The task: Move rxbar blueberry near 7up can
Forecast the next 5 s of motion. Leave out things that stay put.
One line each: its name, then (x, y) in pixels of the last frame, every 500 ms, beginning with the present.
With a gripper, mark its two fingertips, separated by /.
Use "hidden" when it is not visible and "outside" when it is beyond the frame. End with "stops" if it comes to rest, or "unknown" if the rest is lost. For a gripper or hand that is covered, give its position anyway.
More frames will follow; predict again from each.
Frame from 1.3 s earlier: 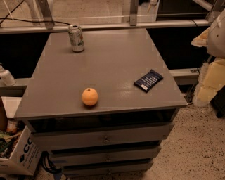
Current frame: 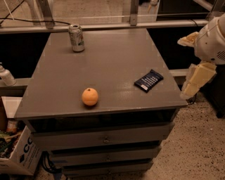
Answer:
dark blue rxbar blueberry: (149, 81) (149, 81) (149, 81) (149, 81) (149, 81) (149, 81) (147, 82) (147, 81) (144, 77) (138, 72) (133, 66)
robot gripper: (185, 97)/(179, 42) (172, 94)/(167, 47) (163, 95)/(158, 54) (155, 95)/(152, 57) (151, 95)/(148, 60) (148, 95)/(147, 64) (146, 92)/(145, 71) (145, 88)/(145, 73) (142, 82)/(142, 70) (138, 75)/(137, 64) (133, 68)/(133, 59)

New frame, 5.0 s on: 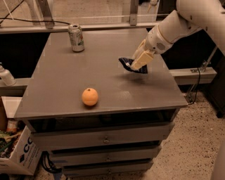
dark blue rxbar blueberry: (133, 66) (125, 59) (118, 52) (109, 46) (100, 44) (95, 44) (92, 45) (93, 48) (94, 51) stops
7up can: (76, 38) (76, 38) (76, 38) (76, 38) (76, 38) (76, 38) (76, 38) (72, 36) stops
robot gripper: (133, 68)/(133, 59) (125, 61)/(125, 53) (117, 53)/(117, 46) (109, 47)/(109, 41) (99, 45)/(100, 39) (94, 46)/(95, 39) (92, 45)/(93, 39) (93, 45)/(94, 40) (92, 52)/(95, 38) (90, 56)/(96, 34) (95, 55)/(102, 30)

